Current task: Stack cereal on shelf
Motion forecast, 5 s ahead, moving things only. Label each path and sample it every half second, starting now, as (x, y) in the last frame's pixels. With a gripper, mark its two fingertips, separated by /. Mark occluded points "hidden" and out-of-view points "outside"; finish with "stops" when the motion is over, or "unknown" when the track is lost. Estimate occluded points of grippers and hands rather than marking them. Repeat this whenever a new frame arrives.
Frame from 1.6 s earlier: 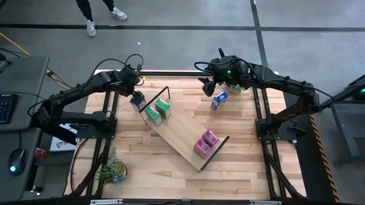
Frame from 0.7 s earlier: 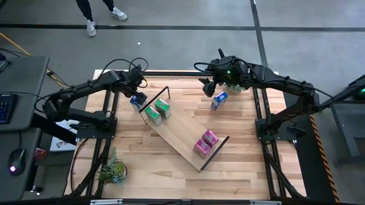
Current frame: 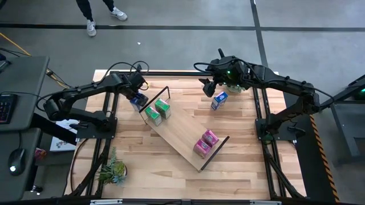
blue cereal box: (138, 103) (150, 104) (163, 106) (175, 107) hidden hidden hidden (175, 136) stops
robot's left gripper: (133, 95)/(141, 100) (135, 91)/(139, 93) (142, 63)/(146, 66) (171, 103)/(170, 109) (171, 136)/(167, 141) (174, 139)/(169, 143) (175, 136)/(170, 141) (177, 135)/(170, 141) (179, 134)/(172, 140) (179, 129)/(174, 137) (179, 130)/(173, 138)

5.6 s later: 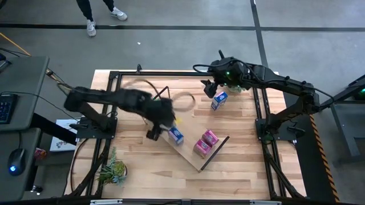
robot's left gripper: (172, 120)/(168, 130) (163, 99)/(163, 110) stops
robot's right gripper: (201, 81)/(207, 72) (216, 92)/(222, 83) (223, 101)/(222, 91) (225, 101)/(223, 92) (226, 101)/(223, 92) (224, 99)/(222, 88) (224, 103)/(221, 93) (221, 98)/(218, 88) (218, 97)/(215, 86) (218, 98)/(215, 88) (218, 100)/(215, 90)

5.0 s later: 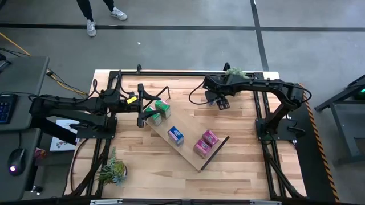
blue cereal box: (216, 97) hidden (197, 93) (189, 115) (187, 121) (186, 123) (187, 124) (188, 125) (189, 126) (186, 125) (185, 126)
robot's right gripper: (218, 100)/(215, 90) (217, 97)/(216, 91) (201, 94)/(204, 90) (193, 114)/(196, 110) (190, 120)/(193, 116) (189, 123)/(192, 119) (189, 125)/(192, 121) (189, 125)/(192, 121) (188, 127)/(193, 122) (185, 128)/(190, 123) (183, 129)/(188, 124)

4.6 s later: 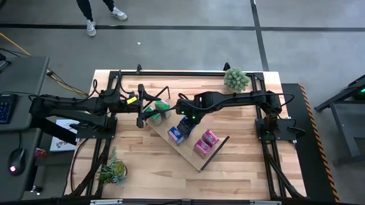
robot's right gripper: (185, 128)/(190, 123) (184, 129)/(188, 124) (184, 127)/(188, 122) (183, 129)/(188, 124) (183, 131)/(187, 126) (181, 131)/(185, 125) (181, 130)/(185, 125) (180, 130)/(184, 125) (181, 130)/(185, 125) (180, 130)/(186, 121) (176, 125)/(181, 114)

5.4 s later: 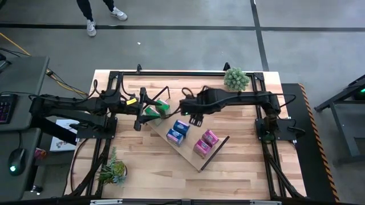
robot's left gripper: (162, 105)/(161, 116) (161, 111)/(159, 122) (173, 123)/(171, 134) (168, 151)/(168, 151) (174, 146)/(174, 146) (172, 143)/(172, 143) (174, 140)/(174, 140) (172, 144)/(172, 144) (158, 120)/(158, 120) (155, 123)/(155, 123) (152, 123)/(152, 123)
robot's right gripper: (196, 113)/(201, 102) (205, 108)/(212, 99) (210, 99)/(216, 91) (210, 100)/(216, 93) (210, 101)/(215, 94) (213, 98)/(213, 97) stops

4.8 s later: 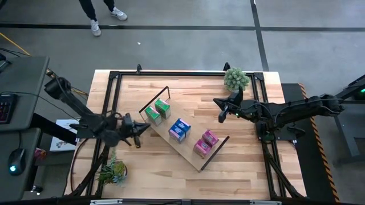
robot's left gripper: (150, 125)/(150, 125) (155, 121)/(155, 121) (156, 121)/(156, 121) (159, 130)/(159, 130) (131, 94)/(131, 94) (139, 97)/(139, 97) (143, 95)/(143, 95) (143, 101)/(143, 101) (147, 108)/(147, 108) (148, 109)/(148, 109) (150, 106)/(150, 106)

